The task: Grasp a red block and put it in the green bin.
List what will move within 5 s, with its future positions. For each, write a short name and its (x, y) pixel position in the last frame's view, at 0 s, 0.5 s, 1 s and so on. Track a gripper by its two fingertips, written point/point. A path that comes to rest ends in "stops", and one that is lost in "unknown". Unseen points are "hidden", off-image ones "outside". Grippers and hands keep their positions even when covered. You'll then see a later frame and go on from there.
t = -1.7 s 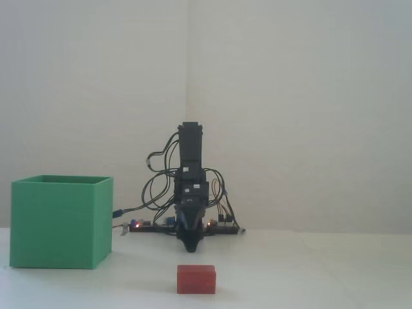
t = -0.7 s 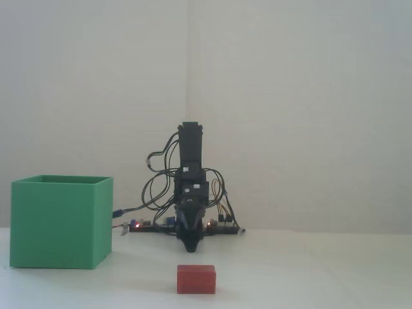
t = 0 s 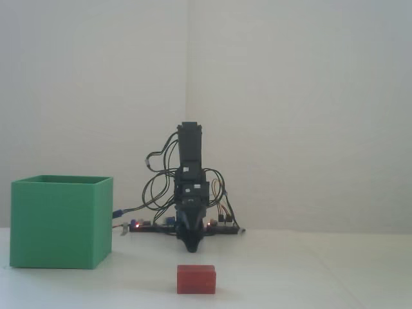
black robot gripper: (192, 250)/(192, 247) (190, 202)/(190, 204) (188, 154)/(188, 161) (190, 126)/(189, 137) (191, 152)/(188, 161) (191, 190)/(187, 195) (192, 228)/(186, 229) (181, 239)/(177, 239) (168, 244)/(166, 242) (164, 250)/(165, 247) (173, 259)/(177, 255)

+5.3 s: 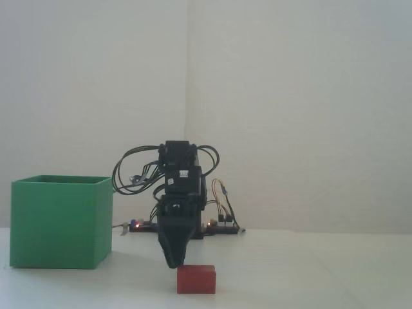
red block: (196, 279) (196, 279) (196, 279) (196, 279) (196, 279) (197, 279) (176, 225) (128, 140) (97, 130) (94, 142) (92, 149)
black robot gripper: (173, 266)/(177, 263) (175, 267)/(179, 263) (168, 268)/(171, 263) (165, 269)/(168, 265) (187, 268)/(180, 269) (191, 277)/(182, 276) (169, 219)/(168, 221) (120, 128)/(132, 138) (87, 117)/(108, 127) (83, 132)/(105, 137) (79, 134)/(101, 140)

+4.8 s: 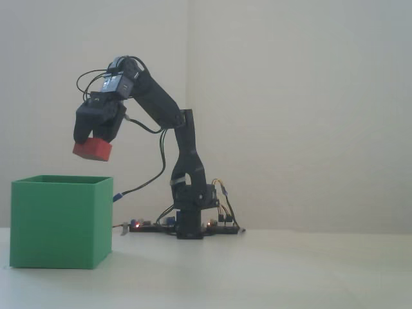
black robot gripper: (80, 141)/(103, 142) (79, 124)/(98, 137) (77, 107)/(93, 132) (114, 56)/(118, 90) (158, 55)/(159, 89) (170, 82)/(174, 115) (175, 140)/(183, 167) (186, 238)/(188, 237) (189, 244)/(190, 243) (191, 249)/(191, 247) (191, 250)/(192, 248)

